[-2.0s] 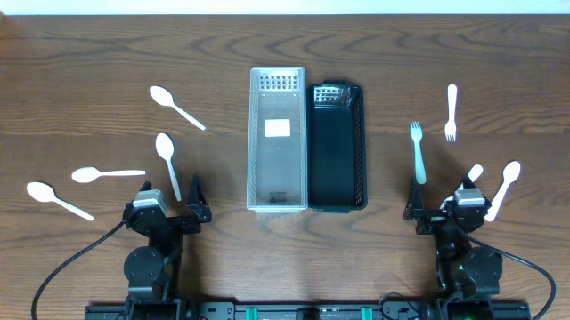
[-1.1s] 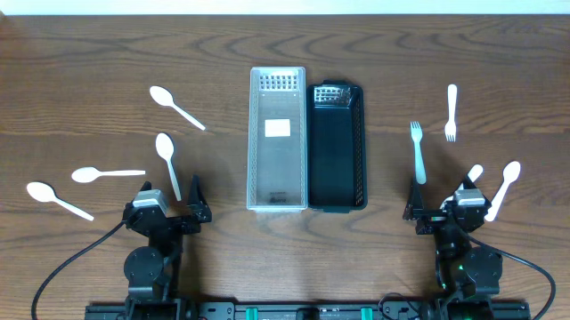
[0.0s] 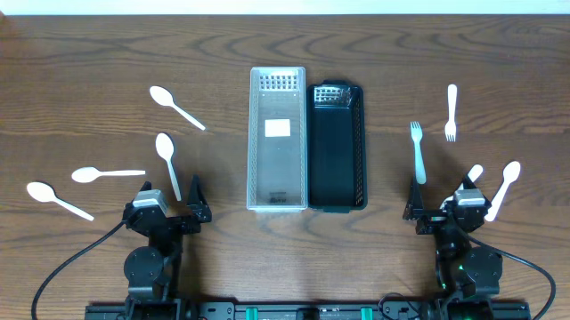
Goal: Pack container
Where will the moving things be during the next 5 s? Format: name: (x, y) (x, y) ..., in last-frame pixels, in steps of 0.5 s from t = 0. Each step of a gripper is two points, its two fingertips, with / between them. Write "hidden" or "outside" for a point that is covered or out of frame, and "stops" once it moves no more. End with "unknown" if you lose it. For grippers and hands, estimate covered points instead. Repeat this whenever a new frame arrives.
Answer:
robot's left gripper: (150, 184)/(195, 178) (150, 184)/(195, 178) (153, 188)/(193, 176) (133, 160)/(181, 140) stops
robot's right gripper: (414, 178)/(463, 176) (414, 178)/(462, 176) (424, 161)/(471, 164) (432, 125)/(482, 132) (424, 116)/(471, 119) (405, 131)/(447, 132) (399, 140)/(438, 140) (396, 145)/(435, 145) (399, 145)/(432, 145) (412, 145)/(420, 145) (415, 145)/(418, 145)

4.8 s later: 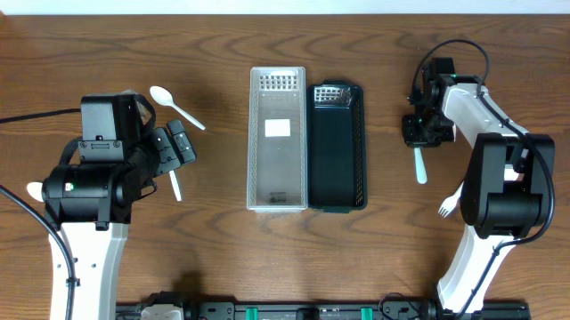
light blue plastic fork: (418, 152) (415, 148) (371, 142) (333, 143) (329, 145) stops
robot's right gripper: (415, 145)/(418, 145) (410, 134)/(413, 134) (348, 88)/(351, 88) (326, 125)/(342, 124) (352, 64)/(397, 66) (463, 72)/(505, 89) (440, 106)/(479, 118) (435, 112)/(473, 122) (435, 114)/(464, 122) (442, 117)/(456, 121) (448, 120)/(450, 121)

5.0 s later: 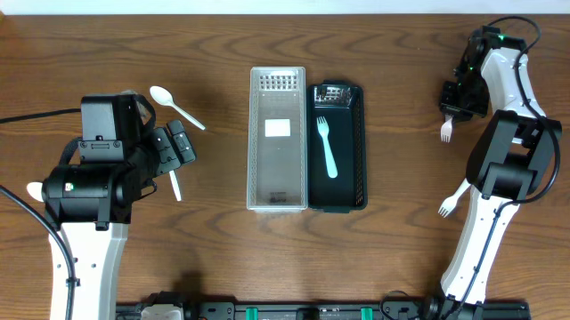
white plastic fork: (450, 114) (412, 83) (369, 76) (321, 146) (320, 156) stops
robot's right gripper: (448, 120)/(450, 121) (435, 116)/(438, 117) (361, 79)/(364, 79) (326, 154)/(329, 154) (316, 146)/(349, 146) (445, 102)/(484, 134) (459, 157)/(491, 188) (445, 167)/(478, 195) (442, 175)/(474, 202) (447, 179)/(472, 199) (453, 186)/(464, 195)

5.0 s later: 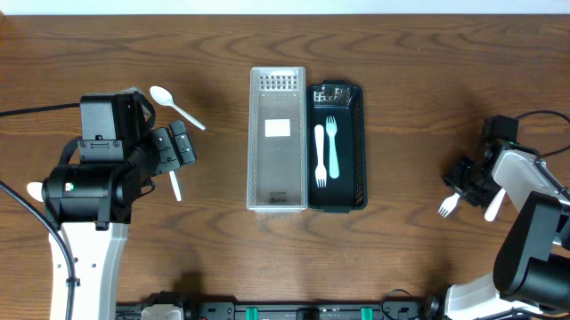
white plastic fork: (460, 191) (460, 190) (418, 160) (376, 130) (346, 147) (346, 157) stops
robot's right gripper: (453, 186)/(464, 195) (456, 189)/(460, 193) (452, 181)/(452, 181) (376, 122)/(376, 122) (339, 144)/(348, 144) (367, 129)/(391, 134) (491, 136)/(530, 166) (485, 172)/(522, 198) (481, 166)/(516, 188) (484, 168)/(512, 187) (491, 174)/(504, 183)

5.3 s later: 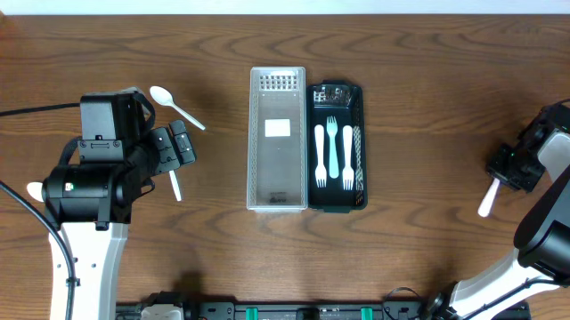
white spoon with wide handle: (495, 186) (495, 183) (472, 166) (411, 153) (336, 148) (323, 168) stops
robot's left gripper: (134, 152)/(184, 137) (134, 152)/(184, 137) (134, 152)/(184, 137) (134, 152)/(184, 137) (134, 152)/(184, 138) (134, 153)/(184, 138) (128, 163)/(179, 146) (125, 149)/(168, 128) (144, 163)/(184, 148) (146, 160)/(185, 149) (149, 165)/(187, 154)
robot's right gripper: (493, 176)/(501, 181) (496, 178)/(499, 180) (477, 176)/(480, 177) (387, 105)/(390, 105) (333, 137)/(336, 137) (327, 135)/(339, 135) (356, 77)/(401, 78) (416, 105)/(459, 116) (414, 110)/(457, 120) stops

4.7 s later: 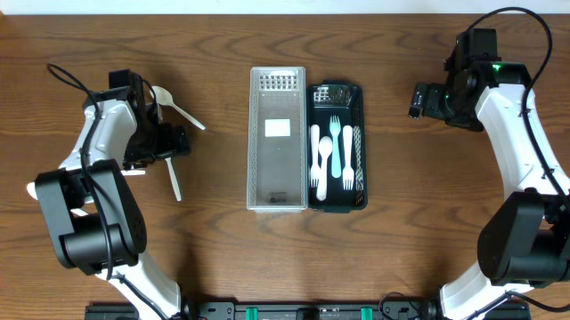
white spoon with thin handle: (169, 165) (169, 165) (169, 165) (169, 165) (169, 165) (180, 152) (199, 130) (218, 108) (254, 123) (283, 146) (283, 146)
robot's left gripper: (148, 163)/(186, 152) (150, 167)/(188, 156) (152, 173)/(189, 161) (151, 177)/(189, 166) (155, 178)/(184, 170) (166, 175)/(173, 173) (169, 175)/(170, 175) (188, 113)/(189, 113) (264, 125)/(265, 125) (254, 128)/(286, 130) (147, 48)/(179, 12)

